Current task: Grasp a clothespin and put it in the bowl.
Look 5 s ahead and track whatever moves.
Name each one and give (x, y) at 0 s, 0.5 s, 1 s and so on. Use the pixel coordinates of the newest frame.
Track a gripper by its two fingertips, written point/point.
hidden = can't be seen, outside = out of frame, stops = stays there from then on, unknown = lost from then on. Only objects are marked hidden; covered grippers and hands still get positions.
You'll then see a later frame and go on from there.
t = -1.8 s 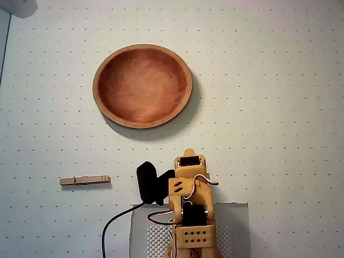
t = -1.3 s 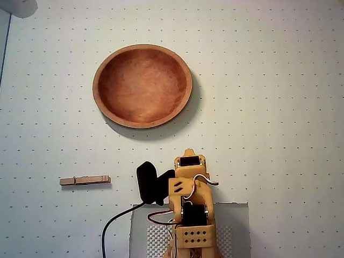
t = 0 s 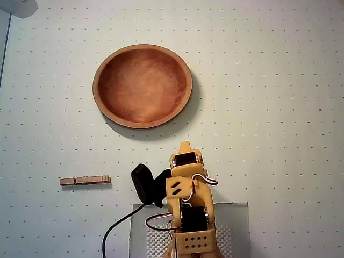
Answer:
gripper: (185, 143)/(185, 143) (187, 145)/(187, 145) (189, 147)/(189, 147) (186, 112)/(186, 112) (138, 149)/(138, 149) (98, 189)/(98, 189) (92, 184)/(92, 184) (108, 163)/(108, 163) (104, 161)/(104, 161) (99, 166)/(99, 166) (103, 161)/(103, 161)

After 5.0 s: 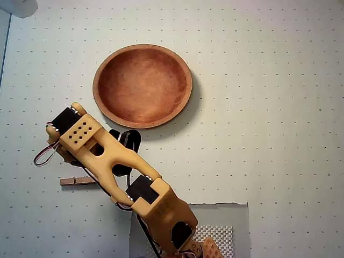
gripper: (103, 161)/(103, 161) (89, 154)/(89, 154) (83, 163)/(83, 163) (79, 170)/(79, 170) (77, 173)/(75, 184) (74, 171)/(71, 196) (82, 178)/(79, 202) (90, 172)/(84, 195) (90, 172)/(85, 195) (88, 174)/(84, 197) (90, 175)/(88, 180)

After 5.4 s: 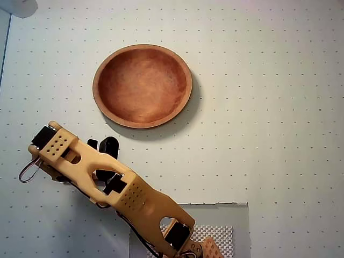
wooden clothespin: (86, 178) (86, 168) (96, 137) (115, 121) hidden hidden hidden hidden hidden hidden hidden
gripper: (90, 175)/(88, 180) (87, 171)/(86, 177) (92, 123)/(90, 129) (126, 103)/(122, 107) (159, 93)/(154, 96) (161, 83)/(157, 87) (153, 75)/(149, 79) (132, 83)/(128, 87) (134, 88)/(130, 91) (139, 90)/(135, 93) (139, 90)/(129, 99)

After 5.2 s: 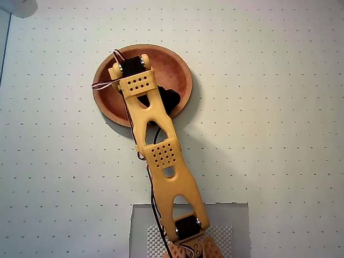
gripper: (139, 91)/(128, 100) (140, 91)/(129, 100) (160, 113)/(146, 121) (171, 147)/(171, 147) (192, 159)/(192, 159) (192, 140)/(192, 140) (190, 136)/(190, 136) (190, 141)/(190, 141) (190, 149)/(190, 149) (190, 150)/(190, 150) (190, 152)/(190, 152)

